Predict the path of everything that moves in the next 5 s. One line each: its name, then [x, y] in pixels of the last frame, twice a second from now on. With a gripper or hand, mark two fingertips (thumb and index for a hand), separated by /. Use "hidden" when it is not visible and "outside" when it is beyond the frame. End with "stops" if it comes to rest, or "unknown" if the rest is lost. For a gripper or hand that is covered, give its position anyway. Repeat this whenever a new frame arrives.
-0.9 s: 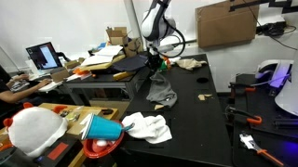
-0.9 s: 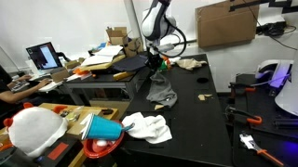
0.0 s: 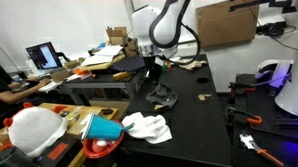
human hand on the left: [34, 80]/[39, 78] [34, 80]/[39, 78] [34, 80]/[39, 78] [34, 80]/[39, 78] [34, 80]/[39, 78] [34, 80]/[39, 78] [34, 80]/[39, 78] [34, 80]/[38, 78] [34, 80]/[39, 78] [26, 74]/[29, 72] [15, 68]/[17, 65]
gripper: [156, 84]/[156, 84] [171, 94]/[170, 97] [177, 93]/[176, 103] [173, 85]/[165, 94] [165, 86]/[159, 89] [163, 90]/[163, 90] [169, 94]/[169, 94] [174, 97]/[174, 97] [174, 96]/[174, 96] [173, 95]/[172, 95] [169, 94]/[169, 94]

